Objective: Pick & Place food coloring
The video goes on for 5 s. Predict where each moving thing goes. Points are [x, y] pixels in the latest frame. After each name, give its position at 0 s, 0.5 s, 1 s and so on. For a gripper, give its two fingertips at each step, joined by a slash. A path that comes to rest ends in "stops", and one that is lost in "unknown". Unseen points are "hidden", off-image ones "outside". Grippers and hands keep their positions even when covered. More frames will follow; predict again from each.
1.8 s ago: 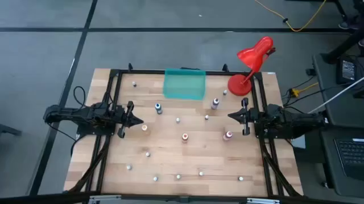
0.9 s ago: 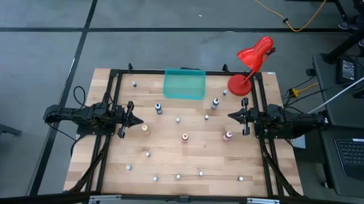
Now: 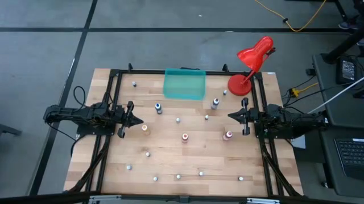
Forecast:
robot's left gripper: [144, 122]/[144, 122] [144, 122]/[144, 122] [144, 122]/[144, 122] [144, 120]/[144, 120] [136, 99]/[136, 99] [120, 74]/[120, 74] [119, 58]/[119, 58] [122, 65]/[126, 68] [125, 70]/[131, 76] [127, 76]/[134, 82] [129, 76]/[136, 82]
robot's right gripper: [228, 115]/[228, 115] [228, 115]/[228, 115] [228, 115]/[228, 114] [232, 107]/[232, 107] [233, 98]/[233, 98] [229, 91]/[229, 91] [226, 82]/[226, 82] [223, 81]/[223, 81] [221, 85]/[221, 84] stops

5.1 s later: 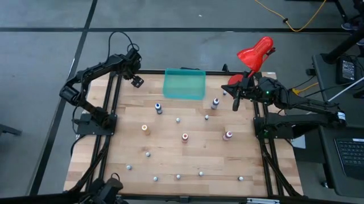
robot's left gripper: [129, 76]/[136, 82] [130, 78]/[136, 84] [131, 79]/[138, 84] [131, 79]/[137, 84] [133, 80]/[139, 85] [133, 80]/[138, 85] [132, 81]/[136, 85] [133, 84]/[135, 85] [134, 84]/[136, 86] [134, 81]/[138, 85] [135, 81]/[137, 83]

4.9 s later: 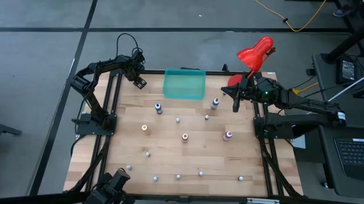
small white-capped food coloring bottle: [135, 84] [136, 85] hidden hidden hidden hidden hidden hidden hidden [172, 79] [172, 79]
robot's left gripper: [135, 81]/[138, 84] [135, 82]/[137, 83] [145, 67]/[146, 68] [165, 60]/[166, 62] [173, 72]/[173, 73] [177, 75]/[177, 76] [173, 77]/[174, 79] [173, 76]/[174, 80] [172, 69]/[174, 74] [158, 87]/[160, 92] [140, 125]/[143, 130]

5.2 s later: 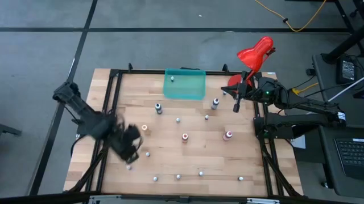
small white-capped food coloring bottle: [129, 167] hidden hidden hidden hidden hidden [134, 162] stops
robot's left gripper: [133, 144]/[136, 150] [123, 164]/[127, 172] [125, 163]/[130, 171] [127, 163]/[131, 170] [129, 168]/[130, 170] [130, 170]/[130, 170] [127, 161]/[131, 166] [131, 155]/[135, 163] [132, 158]/[136, 165] [134, 159]/[136, 163] [136, 160]/[137, 162]
robot's right gripper: [221, 89]/[221, 88] [221, 92]/[222, 92] [222, 93]/[222, 93] [222, 94]/[222, 94] [222, 94]/[222, 94] [222, 95]/[222, 94] [223, 96]/[223, 96] [223, 100]/[223, 100] [222, 104]/[222, 104] stops

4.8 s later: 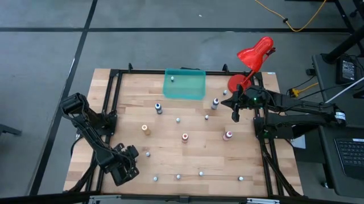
robot's left gripper: [135, 160]/[136, 161] [140, 157]/[141, 159] [153, 121]/[154, 122] [169, 90]/[170, 91] [174, 84]/[175, 86] [172, 82]/[172, 84] [172, 85]/[172, 87] [172, 84]/[173, 85] [171, 86]/[172, 87] [171, 85]/[173, 87] [173, 80]/[175, 84]
robot's right gripper: [221, 103]/[221, 103] [221, 103]/[221, 103] [219, 100]/[219, 100] [219, 93]/[220, 92] [224, 81]/[224, 80] [226, 76]/[226, 76] stops

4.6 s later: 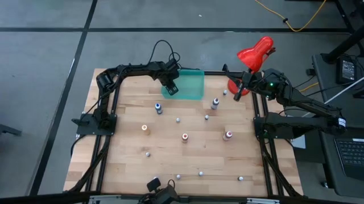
robot's left gripper: [171, 84]/[173, 87] [174, 80]/[176, 84] [172, 106]/[172, 112] [161, 138]/[162, 144] [146, 156]/[150, 162] [141, 149]/[147, 155] [147, 149]/[153, 155] [147, 152]/[151, 155] [147, 153]/[150, 156] [149, 153]/[150, 154] [159, 142]/[160, 143]
robot's right gripper: [226, 75]/[226, 75] [226, 75]/[226, 75] [226, 76]/[226, 75] [222, 79]/[222, 79] [221, 82]/[221, 81] [222, 87]/[222, 86] stops

